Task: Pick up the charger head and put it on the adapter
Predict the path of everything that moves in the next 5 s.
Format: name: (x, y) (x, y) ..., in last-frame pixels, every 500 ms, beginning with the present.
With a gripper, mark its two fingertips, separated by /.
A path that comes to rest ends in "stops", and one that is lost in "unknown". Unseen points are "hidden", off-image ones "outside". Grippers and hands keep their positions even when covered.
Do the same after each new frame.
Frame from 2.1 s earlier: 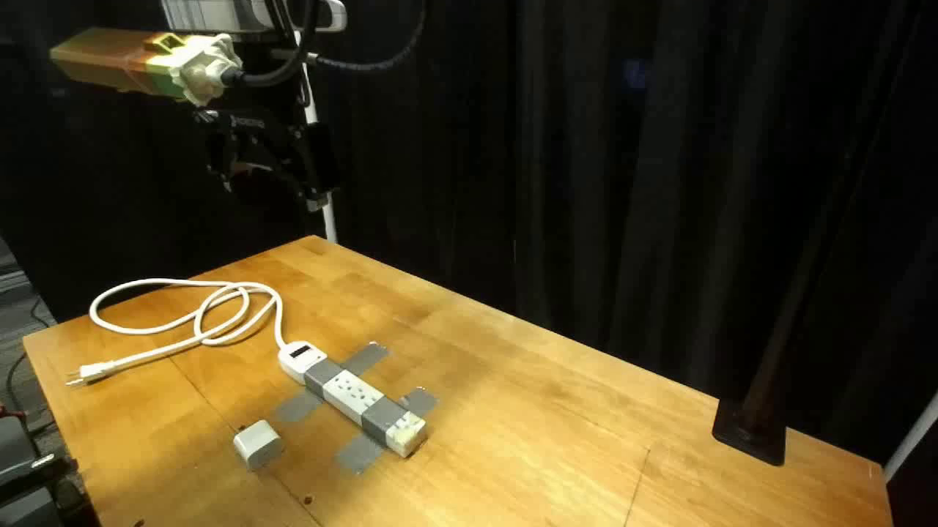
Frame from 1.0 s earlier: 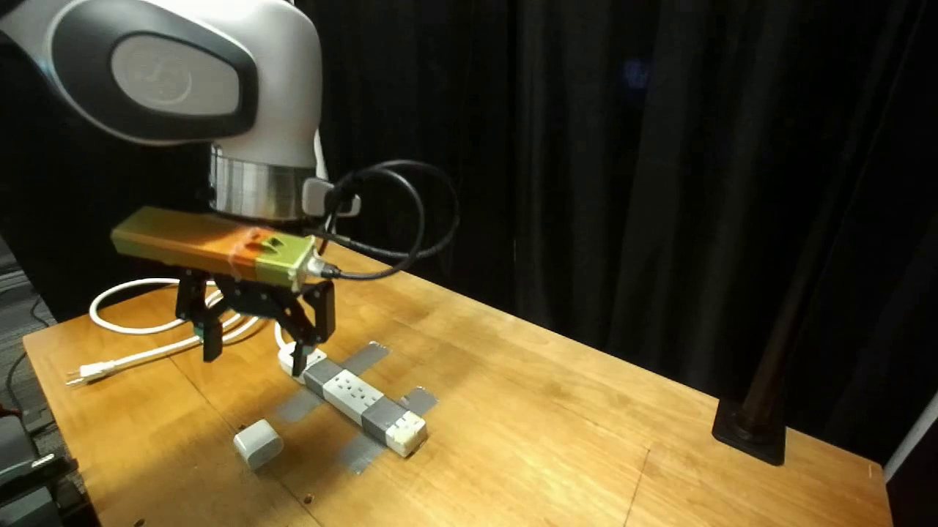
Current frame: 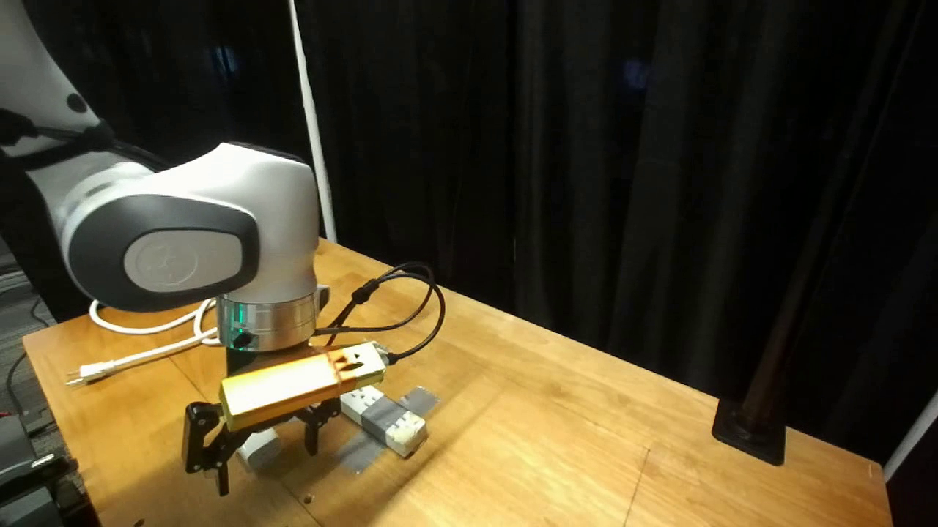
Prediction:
white charger head: (258, 445) (258, 445) (259, 441) (280, 436) (344, 443) (404, 449) (445, 447) (441, 449) (436, 444) (423, 437) (401, 424)
gripper: (308, 453)/(226, 489) (295, 433)/(236, 480) (286, 430)/(254, 465) (285, 434)/(261, 458) (350, 457)/(320, 481) (433, 447)/(398, 469) (474, 447)/(436, 468) (466, 453)/(431, 472) (458, 442)/(424, 459) (454, 437)/(420, 455) (419, 412)/(387, 429)

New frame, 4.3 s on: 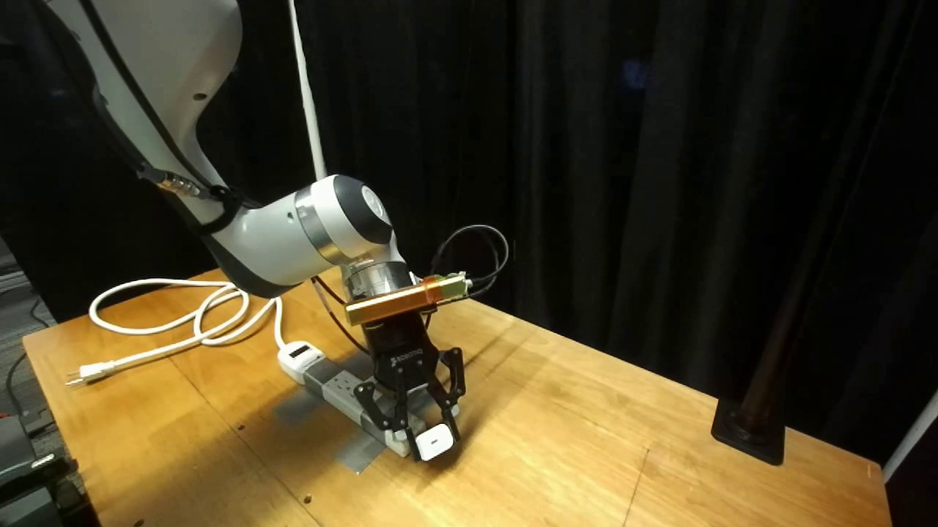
white charger head: (431, 441) (408, 428) (386, 416) (368, 384) (347, 360) (340, 341) (341, 347) (341, 354) (342, 359) stops
gripper: (456, 440)/(422, 458) (436, 420)/(403, 437) (401, 402)/(369, 419) (387, 374)/(351, 384) (368, 356)/(331, 359) (357, 337)/(326, 340) (355, 343)/(324, 350) (359, 354)/(327, 361) (356, 356)/(324, 363) (358, 359)/(327, 367) (357, 359)/(328, 371)

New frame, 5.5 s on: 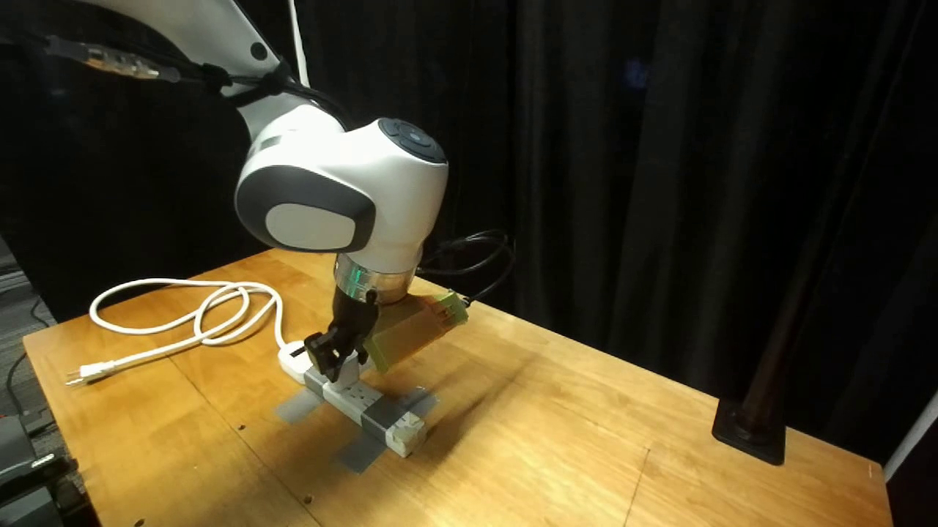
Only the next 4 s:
gripper: (357, 364)/(331, 380) (367, 380)/(329, 405) (397, 354)/(344, 383) (369, 344)/(348, 354) (339, 361)/(335, 362) (332, 364)/(328, 366) (336, 366)/(332, 368) (331, 367)/(327, 369) (328, 365)/(324, 368)

